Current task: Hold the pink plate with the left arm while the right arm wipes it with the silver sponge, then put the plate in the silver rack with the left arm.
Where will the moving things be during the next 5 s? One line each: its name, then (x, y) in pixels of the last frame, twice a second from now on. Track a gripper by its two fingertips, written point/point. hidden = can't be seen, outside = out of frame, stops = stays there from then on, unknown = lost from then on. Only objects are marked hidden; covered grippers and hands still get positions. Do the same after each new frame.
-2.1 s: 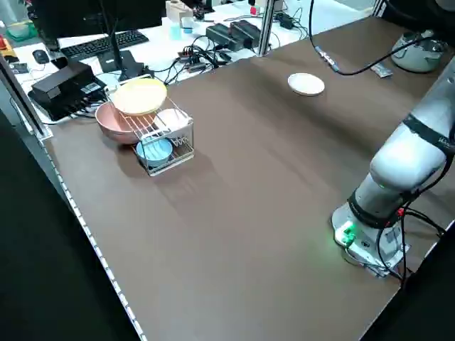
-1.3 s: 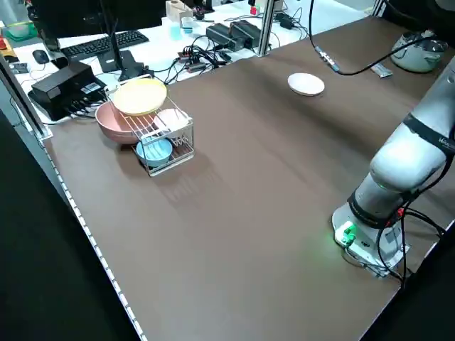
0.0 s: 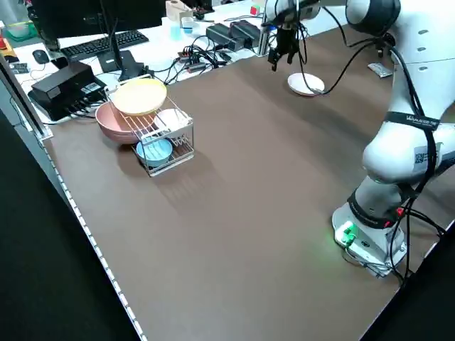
silver sponge: (380, 70) hidden hidden hidden hidden hidden hidden hidden hidden (321, 76) (318, 83)
left gripper: (274, 70)/(289, 63) (279, 82)/(293, 72) (285, 92)/(297, 80) (290, 93)/(298, 80) (295, 93)/(300, 81) (298, 92)/(301, 83) (298, 92)/(301, 85) stops
right gripper: outside outside outside (377, 65)/(388, 72) (378, 66)/(386, 71) (378, 67)/(383, 70) (375, 63)/(379, 66) (371, 59)/(376, 62) (353, 61)/(358, 63) (321, 70)/(326, 73) (318, 78)/(322, 81)

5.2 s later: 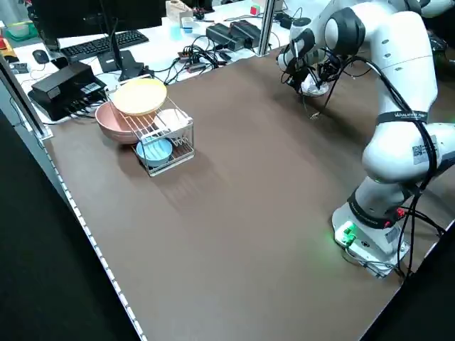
right gripper: (316, 81)/(321, 84) (314, 79)/(318, 82) (311, 77)/(315, 80) (311, 78)/(315, 81) (312, 80)/(316, 83) (312, 81)/(316, 84) (312, 81)/(316, 84) (312, 81)/(316, 84) (328, 77)/(332, 80) (352, 70)/(356, 73) (375, 64)/(380, 67)

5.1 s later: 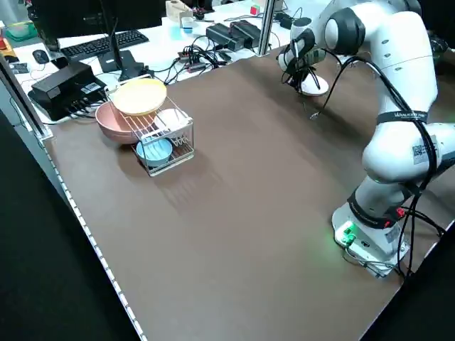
pale pink plate: (311, 85) (304, 68) (286, 56) (263, 48) (227, 51) (188, 63) (167, 75) (146, 88) (139, 90) stops
left gripper: (299, 92)/(301, 88) (291, 75)/(293, 71) (270, 64)/(272, 60) (243, 56)/(246, 53) (208, 61)/(210, 57) (172, 76)/(174, 72) (153, 89)/(155, 86) (134, 103)/(135, 99) (127, 105)/(129, 102) stops

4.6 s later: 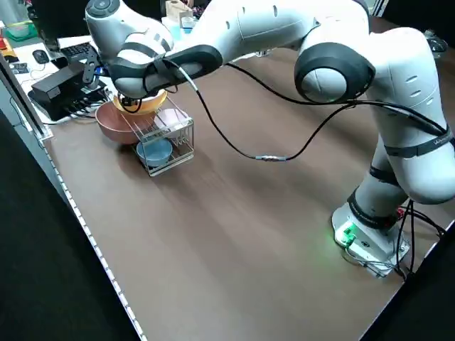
pale pink plate: (139, 85) (139, 88) (139, 92) stops
left gripper: (127, 102)/(129, 98) (126, 105)/(129, 100) (125, 109)/(130, 102) (126, 110)/(132, 102) (150, 77)/(161, 67) (173, 45)/(189, 33) outside outside outside (262, 14)/(284, 10) (257, 16)/(279, 12)

